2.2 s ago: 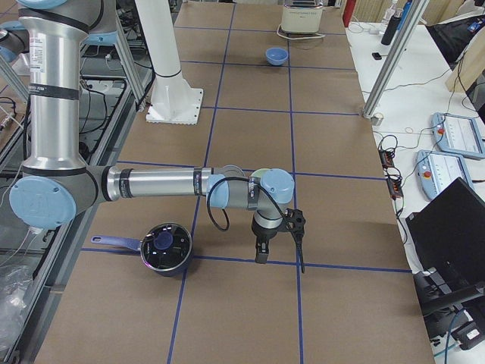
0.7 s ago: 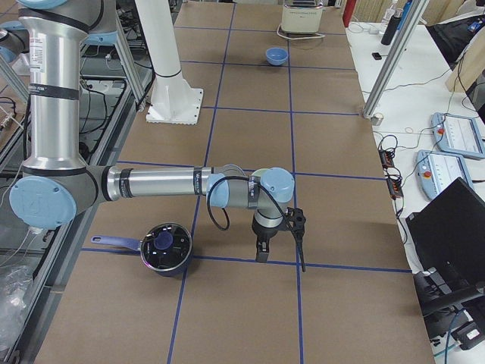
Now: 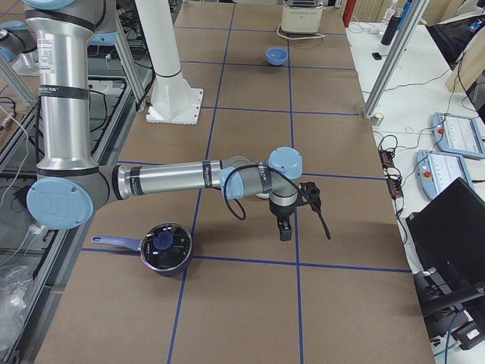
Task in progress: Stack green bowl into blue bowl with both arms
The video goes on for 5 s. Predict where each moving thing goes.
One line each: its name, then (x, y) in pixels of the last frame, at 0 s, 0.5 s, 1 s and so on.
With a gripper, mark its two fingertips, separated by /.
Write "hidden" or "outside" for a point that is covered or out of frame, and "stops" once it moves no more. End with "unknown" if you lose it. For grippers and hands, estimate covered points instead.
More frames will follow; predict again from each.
blue bowl: (277, 56) (276, 56) (276, 57) (276, 57) (279, 57) (274, 73) (269, 89) (265, 102) (263, 103) stops
robot's left gripper: outside/(286, 2) (282, 28)/(279, 34) (278, 46)/(275, 52) (277, 52)/(277, 52) (280, 51)/(280, 52) (276, 70)/(276, 70) (267, 90)/(267, 91) (264, 95)/(264, 95) (262, 96)/(262, 96) (262, 96)/(262, 97) (266, 85)/(265, 91)
robot's right gripper: (278, 214)/(283, 238) (284, 193)/(289, 214) (282, 192)/(287, 212) (282, 191)/(287, 212) (283, 191)/(287, 212) (283, 191)/(287, 212) (283, 192)/(287, 212) (283, 192)/(287, 212) (283, 192)/(287, 213) (283, 192)/(287, 213) (285, 188)/(290, 208)

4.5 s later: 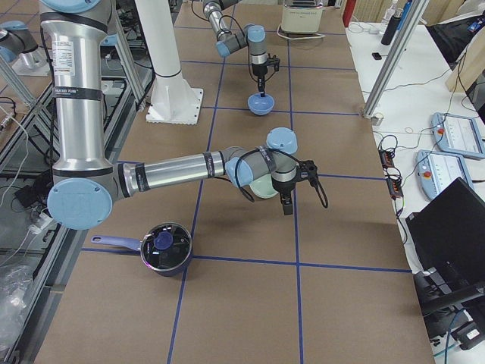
green bowl: (265, 184) (265, 184) (265, 184) (265, 184) (265, 184) (265, 184) (265, 184) (265, 184) (267, 181) (274, 164) (281, 147)
robot's left gripper: (262, 96)/(262, 97) (265, 87)/(264, 93) (278, 52)/(275, 59) (291, 8)/(286, 15) outside outside stops
robot's right gripper: (283, 192)/(287, 213) (285, 189)/(290, 209) (287, 176)/(294, 196) (286, 168)/(293, 188) (282, 165)/(288, 184) (273, 176)/(280, 194) (269, 183)/(275, 200) (270, 193)/(273, 199) (271, 193)/(273, 199) (273, 194)/(273, 194) (277, 178)/(277, 178)

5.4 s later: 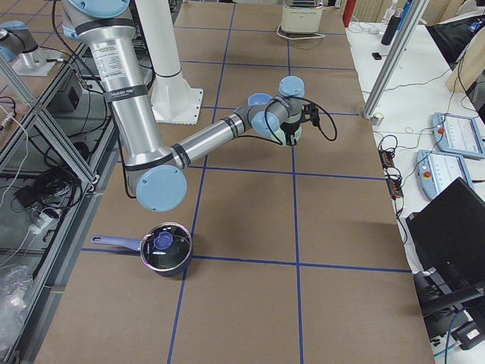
green bowl: (286, 133) (275, 114) (263, 96) (261, 95) (261, 97) stops
robot's right gripper: (288, 144)/(288, 145) (277, 113)/(277, 114) (261, 100)/(260, 100) (257, 103)/(257, 103) (257, 104)/(257, 105) (258, 106)/(258, 107) (259, 108)/(259, 109) (259, 108)/(259, 109) (270, 100)/(268, 112) (295, 117)/(296, 132) (298, 161)/(303, 179)

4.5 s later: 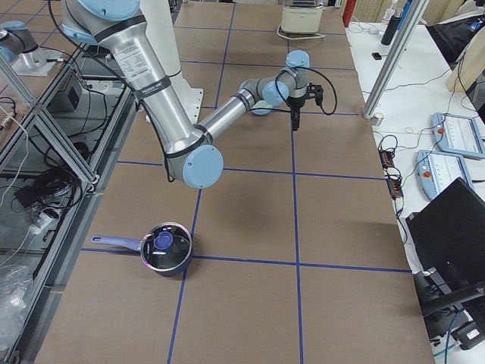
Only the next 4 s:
robot's right gripper: (293, 114)/(294, 130) (299, 156)/(304, 174) (275, 217)/(279, 240) (259, 241)/(260, 267) stops

